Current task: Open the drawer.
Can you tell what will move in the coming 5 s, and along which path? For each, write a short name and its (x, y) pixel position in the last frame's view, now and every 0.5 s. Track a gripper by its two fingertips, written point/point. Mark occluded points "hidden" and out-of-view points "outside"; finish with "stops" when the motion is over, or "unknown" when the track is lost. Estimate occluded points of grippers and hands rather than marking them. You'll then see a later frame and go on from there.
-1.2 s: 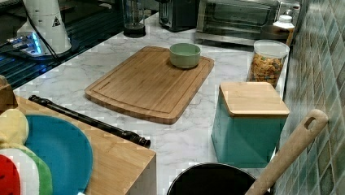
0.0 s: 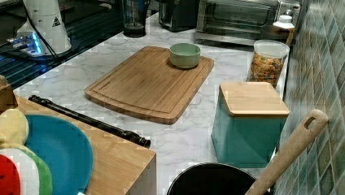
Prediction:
wooden drawer with black handle: (50, 154) (50, 154) (50, 154) (50, 154) (50, 154) (50, 154) (50, 154) (50, 154) (54, 151) (64, 143) (84, 127)
black robot gripper: (112, 11)/(145, 9) (99, 41)/(133, 36) (92, 65)/(125, 57) (92, 79)/(123, 69) (93, 93)/(121, 81) (92, 107)/(118, 94) (88, 119)/(115, 106) (80, 130)/(108, 118) (79, 132)/(108, 121) (89, 123)/(121, 112) (107, 105)/(135, 97)

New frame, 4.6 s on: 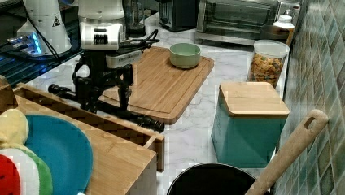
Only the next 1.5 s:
wooden drawer with black handle: (66, 141) (88, 124) (109, 107) (109, 107)
black robot gripper: (91, 121)/(123, 110) (111, 101)/(138, 93) (131, 81)/(152, 76) (131, 79)/(152, 75)

